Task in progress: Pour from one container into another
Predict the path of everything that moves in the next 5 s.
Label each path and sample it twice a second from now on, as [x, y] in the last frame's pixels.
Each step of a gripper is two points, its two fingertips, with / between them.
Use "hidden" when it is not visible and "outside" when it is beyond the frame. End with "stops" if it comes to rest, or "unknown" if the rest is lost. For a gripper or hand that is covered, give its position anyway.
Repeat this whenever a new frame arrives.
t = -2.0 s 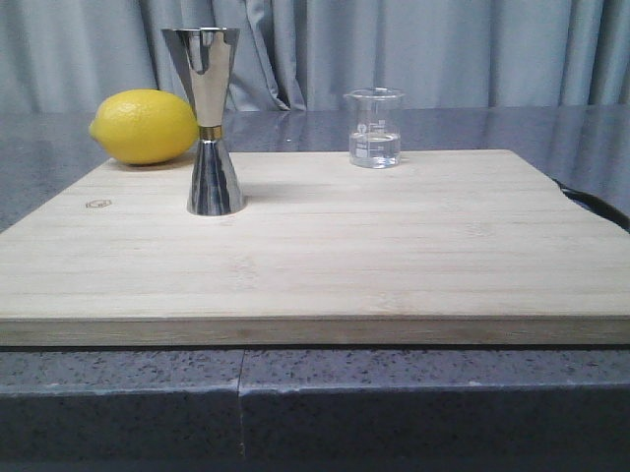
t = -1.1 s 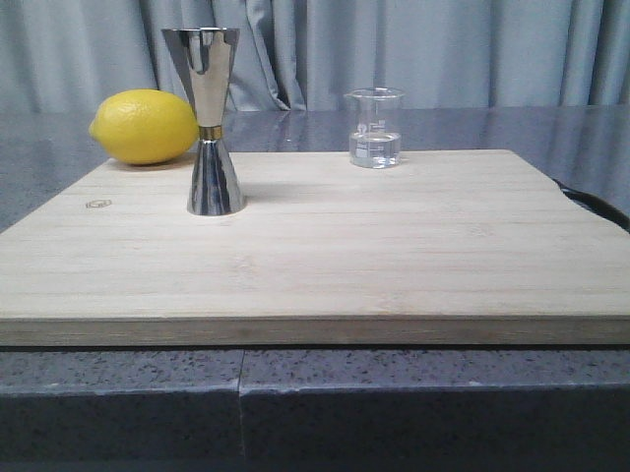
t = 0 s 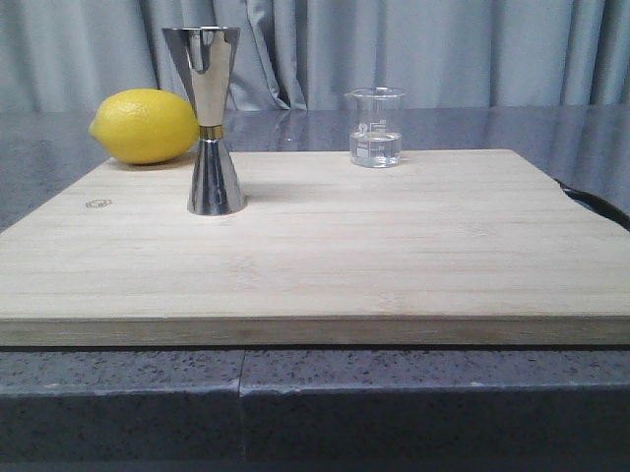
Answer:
robot's left gripper: outside outside outside outside outside outside outside/[14, 39] [107, 93]/[125, 101] [163, 120]/[171, 132] [216, 124]/[229, 138] [249, 112]/[260, 120]

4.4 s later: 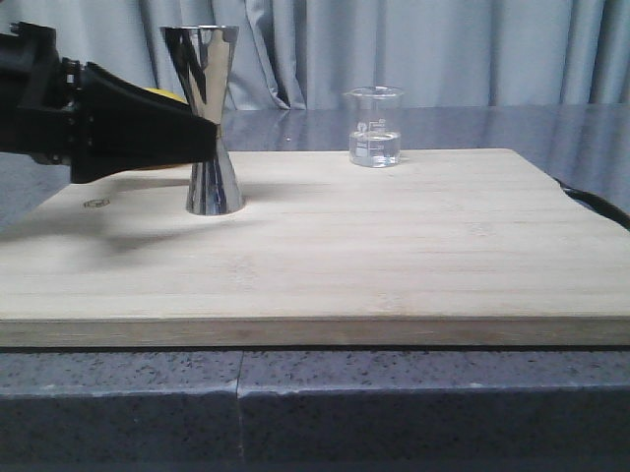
steel double-cone jigger: [209, 121] [207, 116] [206, 111] [221, 89] [244, 60] stops
robot's left gripper: [199, 126]/[212, 140] [247, 112]/[262, 122] [251, 113]/[258, 117] [258, 70]/[265, 74] [289, 35]/[296, 37] stops
robot's right gripper: outside outside outside outside outside outside outside [429, 77]/[502, 67] [358, 117]/[422, 106] [331, 122]/[390, 113] [335, 139]/[384, 131]

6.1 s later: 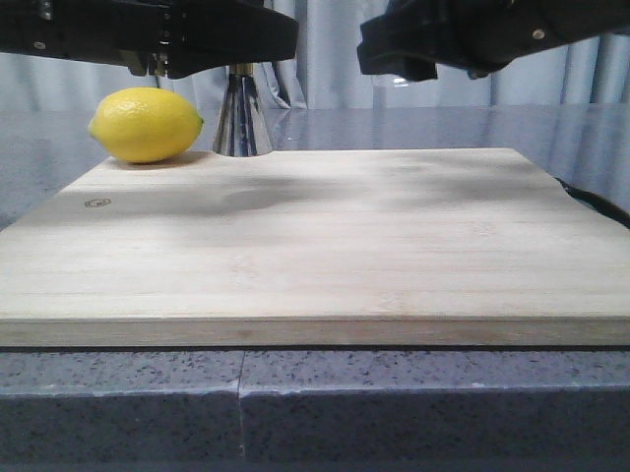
robot's right gripper: [369, 46]/[410, 35] outside outside outside outside outside outside outside outside outside outside

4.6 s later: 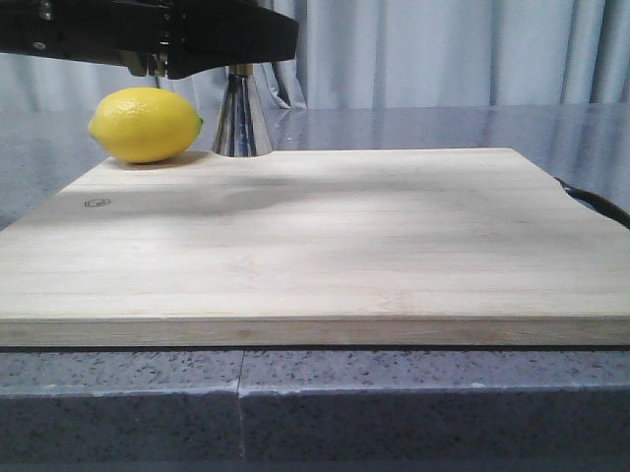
small glass beaker: hidden hidden hidden hidden [500, 8] [486, 83] [475, 121] [482, 133] stops
robot's right gripper: outside outside outside outside [474, 29]/[510, 21] [462, 107]/[487, 98] [451, 141]/[475, 133] [450, 148]/[477, 139] [465, 142]/[505, 137] [498, 45]/[547, 59] outside

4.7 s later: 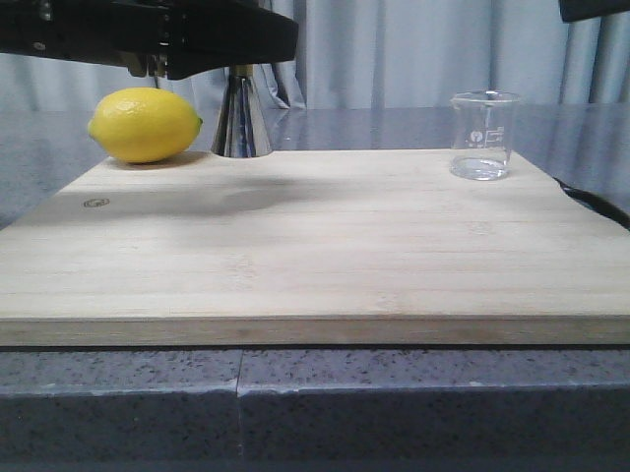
steel double-cone jigger: [240, 63] [240, 63] [249, 87] [260, 110] stops
robot's left gripper: [289, 37]/[296, 39] [289, 37]/[296, 39] [295, 67]/[303, 70] [302, 94]/[310, 98] [300, 92]/[313, 98] [252, 77]/[272, 88] outside outside stops
robot's right gripper: outside/[558, 0] outside outside outside outside outside outside outside outside stops

